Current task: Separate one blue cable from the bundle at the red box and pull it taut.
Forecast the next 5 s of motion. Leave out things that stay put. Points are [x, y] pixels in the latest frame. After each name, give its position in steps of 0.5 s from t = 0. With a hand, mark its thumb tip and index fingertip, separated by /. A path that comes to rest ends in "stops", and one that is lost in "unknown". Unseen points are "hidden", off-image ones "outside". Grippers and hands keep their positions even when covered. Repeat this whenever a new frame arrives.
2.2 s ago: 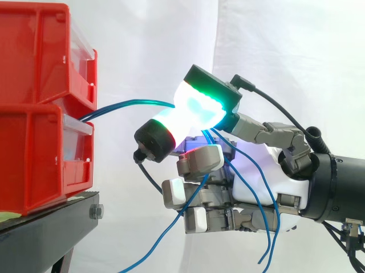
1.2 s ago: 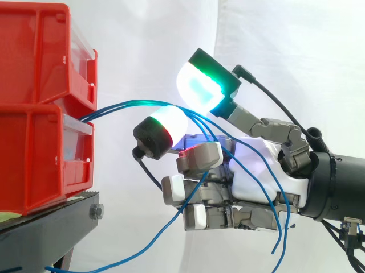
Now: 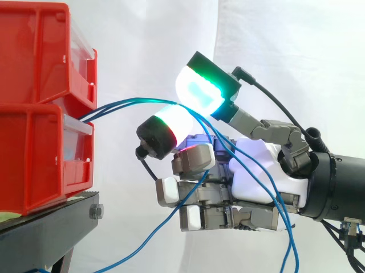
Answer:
five-fingered robot hand: [187, 106]/[184, 107] [189, 106]/[184, 107] [184, 109]/[180, 109] [187, 111]/[182, 111] [189, 114]/[184, 112] [191, 116]/[188, 111] [190, 103]/[184, 112] [186, 105]/[182, 112] [186, 110]/[184, 112] [185, 112]/[184, 112] [181, 113]/[182, 113]

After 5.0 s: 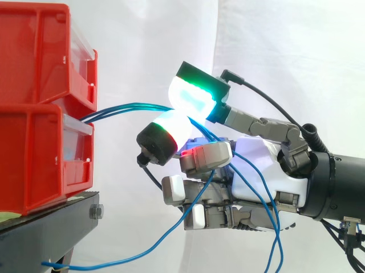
blue cable bundle: [206, 130] [208, 129] [210, 128] [210, 127] [212, 131] [214, 135] stops
five-fingered robot hand: [181, 113]/[182, 113] [184, 110]/[184, 112] [189, 104]/[185, 111] [187, 102]/[185, 109] [185, 108]/[186, 110] [185, 110]/[187, 112] [184, 113]/[187, 115] [185, 114]/[187, 116] [189, 112]/[188, 116] [181, 115]/[185, 116] [183, 113]/[186, 116]

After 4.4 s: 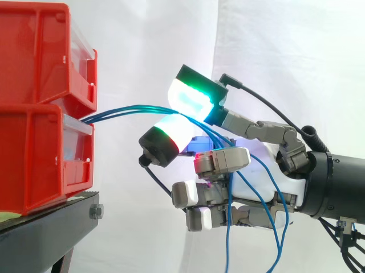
blue cable bundle: [214, 136] [215, 136] [217, 135] [217, 135] [214, 137] [209, 142] [208, 144] [203, 153] [202, 155] [204, 154] [204, 151]
five-fingered robot hand: [181, 115]/[185, 115] [183, 113]/[185, 116] [186, 110]/[186, 116] [189, 107]/[186, 116] [190, 118]/[185, 116] [182, 115]/[181, 117] [188, 105]/[180, 122] [183, 125]/[179, 139] [184, 127]/[178, 142] [185, 124]/[178, 136] [182, 134]/[179, 132]

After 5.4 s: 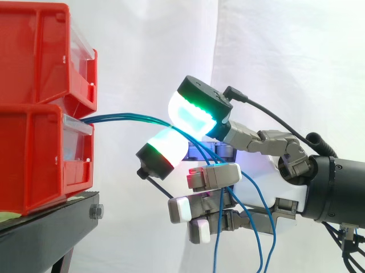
five-fingered robot hand: [181, 129]/[179, 130] [182, 133]/[180, 133] [184, 132]/[181, 133] [181, 124]/[182, 130] [190, 133]/[182, 130] [184, 143]/[184, 130] [184, 138]/[183, 129] [189, 127]/[184, 129] [185, 127]/[184, 128] [182, 119]/[182, 128] [181, 127]/[182, 130]

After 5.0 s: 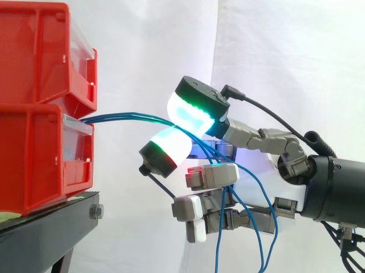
five-fingered robot hand: [181, 127]/[182, 130] [182, 125]/[183, 129] [185, 125]/[182, 128] [183, 124]/[180, 128] [183, 117]/[178, 128] [184, 136]/[178, 129] [180, 130]/[177, 129] [181, 122]/[177, 129] [179, 124]/[177, 129] [179, 128]/[177, 129] [180, 124]/[178, 129]

